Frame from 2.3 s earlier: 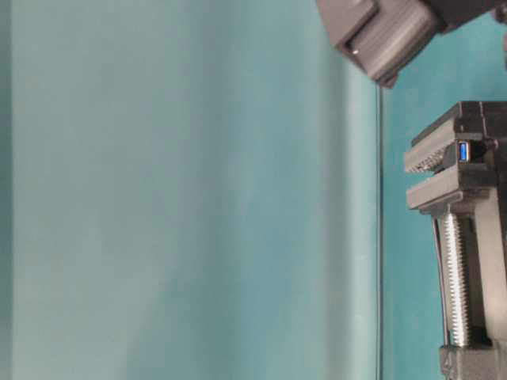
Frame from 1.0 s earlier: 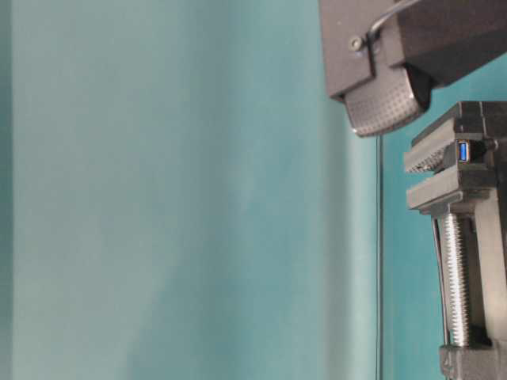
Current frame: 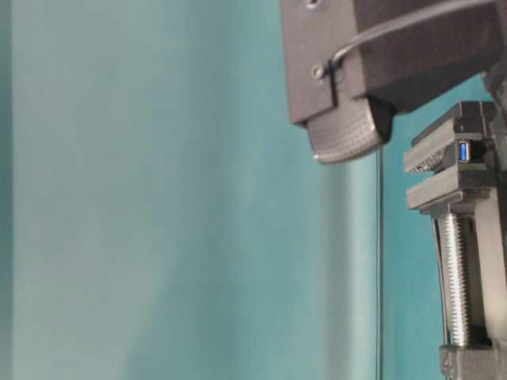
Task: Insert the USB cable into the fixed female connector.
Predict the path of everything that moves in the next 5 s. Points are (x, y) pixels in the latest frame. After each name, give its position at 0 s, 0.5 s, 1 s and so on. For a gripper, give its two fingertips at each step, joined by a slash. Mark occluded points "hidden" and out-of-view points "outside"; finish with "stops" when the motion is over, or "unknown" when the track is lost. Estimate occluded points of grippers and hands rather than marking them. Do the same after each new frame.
right gripper: outside outside outside (488, 157)/(488, 142) (480, 156)/(480, 141) (478, 156)/(478, 141) (474, 156)/(474, 141) stops

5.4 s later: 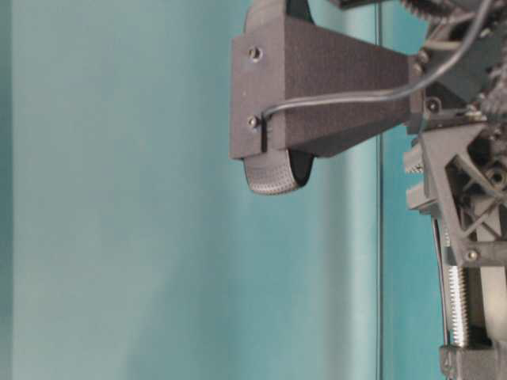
right gripper: (472, 158)/(472, 140) (483, 165)/(481, 134) (496, 173)/(493, 127) outside outside outside outside outside outside outside outside

